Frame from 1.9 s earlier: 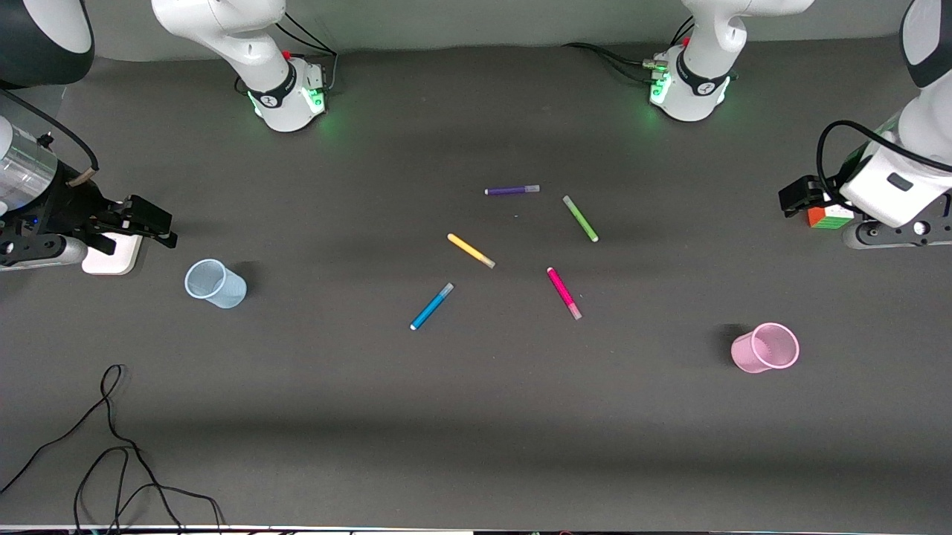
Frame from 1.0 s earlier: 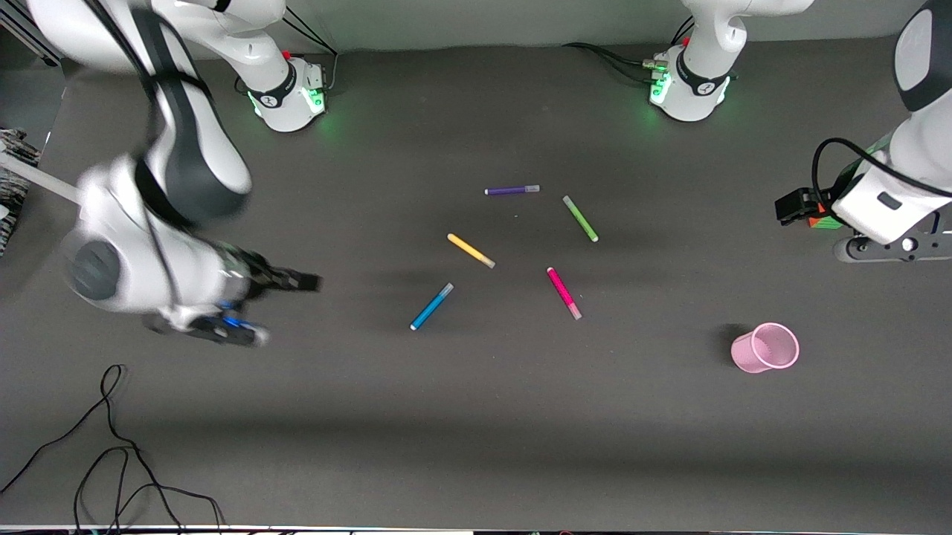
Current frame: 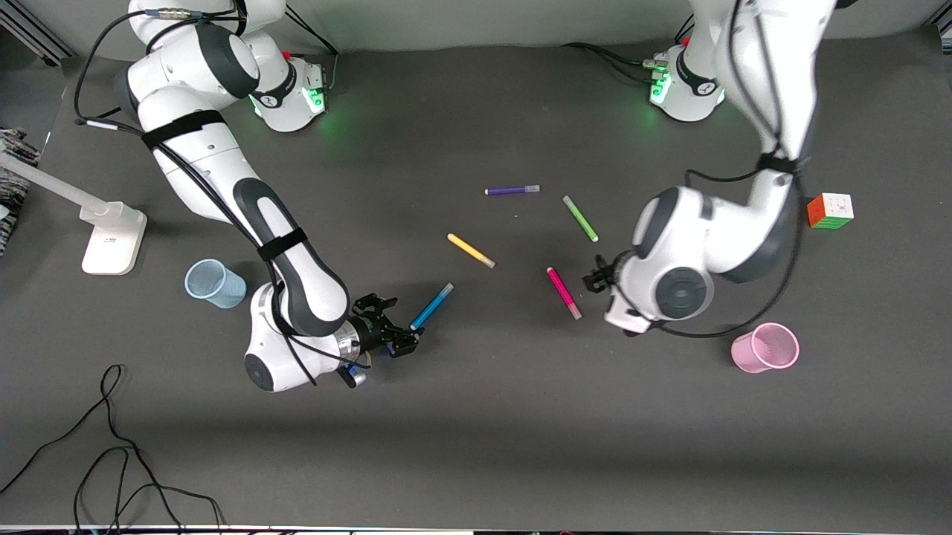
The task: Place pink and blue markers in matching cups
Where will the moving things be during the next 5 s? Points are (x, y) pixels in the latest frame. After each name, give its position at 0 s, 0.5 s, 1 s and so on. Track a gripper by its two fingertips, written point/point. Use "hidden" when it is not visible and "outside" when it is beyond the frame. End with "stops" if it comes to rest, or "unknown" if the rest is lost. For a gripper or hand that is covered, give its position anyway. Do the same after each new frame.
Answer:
blue marker: (431, 306) (431, 306) (431, 306) (431, 306) (408, 304) (342, 304) (244, 305) (174, 303) (184, 287) (191, 281) (196, 283)
pink marker: (564, 293) (564, 293) (564, 293) (564, 293) (560, 295) (565, 294) (581, 292) (620, 293) (738, 303) (776, 305) (766, 308)
robot's left gripper: (595, 273)/(635, 255) (565, 281)/(599, 258) (554, 300)/(584, 276) (542, 295)/(565, 277) (546, 293)/(561, 280) (550, 290)/(556, 285) (552, 287)/(558, 282) (618, 289)/(625, 285) (741, 300)/(749, 298) (776, 300)/(784, 298) (757, 301)/(763, 298)
robot's right gripper: (395, 301)/(420, 328) (402, 304)/(425, 332) (407, 307)/(425, 329) (417, 314)/(421, 319) (407, 312)/(412, 317) (316, 317)/(323, 320) (197, 299)/(205, 298) (162, 309)/(171, 307) (169, 291)/(177, 289) (177, 287)/(184, 285) (177, 290)/(188, 288)

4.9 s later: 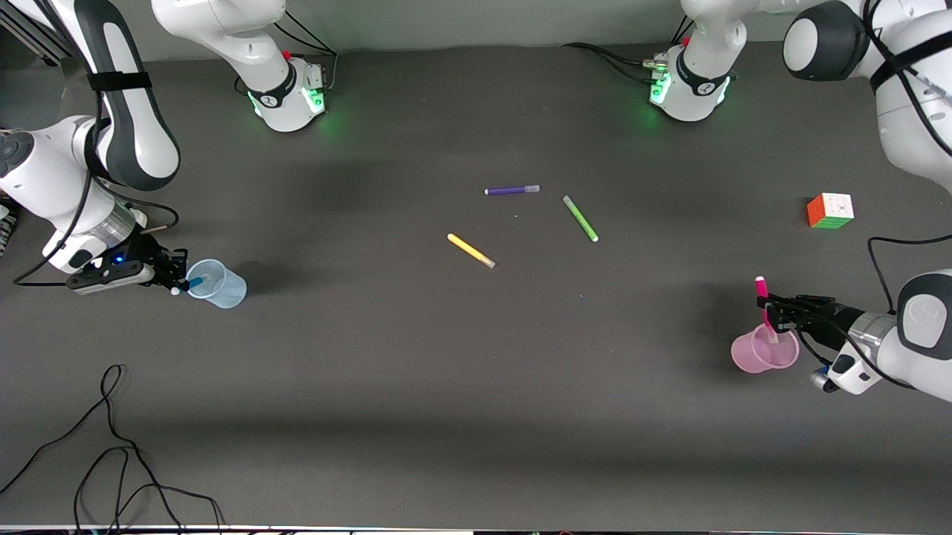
blue marker: (192, 282) (209, 287) stops
pink marker: (766, 308) (766, 310) (759, 317) (731, 302) (711, 294) (711, 294) (711, 294) (711, 294) (712, 294) (721, 287) (767, 287)
robot's left gripper: (759, 300)/(765, 298) (758, 304)/(764, 301) (755, 310)/(770, 304) (749, 314)/(784, 303) (744, 310)/(780, 300) (721, 279)/(767, 266) (683, 278)/(719, 262) (687, 288)/(717, 272) (687, 284)/(708, 272) (697, 278)/(703, 274) (755, 250)/(763, 246)
robot's right gripper: (178, 289)/(185, 287) (165, 291)/(197, 283) (162, 278)/(204, 264) (145, 217)/(198, 205) (153, 195)/(210, 185) (115, 202)/(172, 193) (106, 213)/(162, 204) (107, 225)/(163, 217) (111, 239)/(167, 232) stops

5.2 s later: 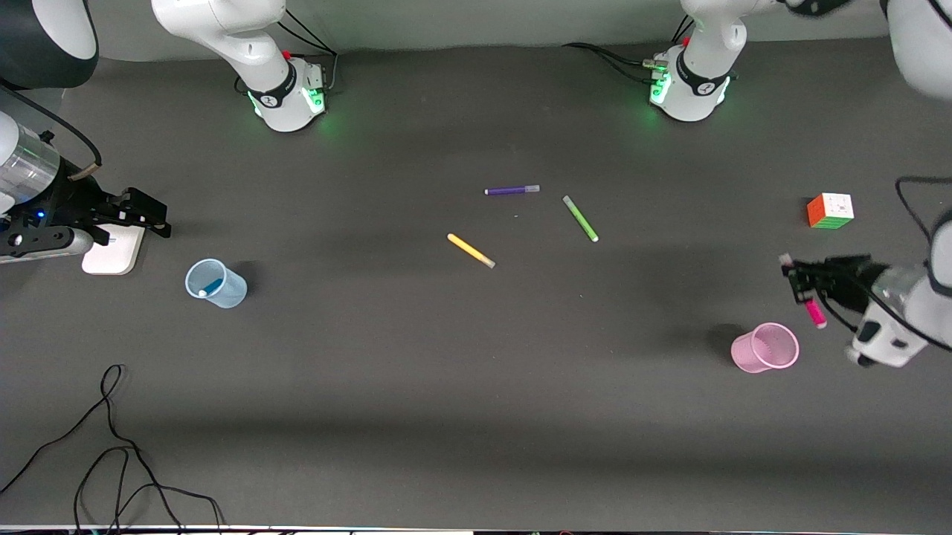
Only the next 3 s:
pink marker: (803, 291) (787, 319) (776, 326) (771, 330) (770, 339) stops
robot's left gripper: (784, 269)/(791, 266) (774, 305)/(778, 301) (762, 310)/(766, 306) (758, 312)/(762, 307) (773, 316)/(793, 307) (817, 310)/(868, 309) (797, 260)/(859, 259)

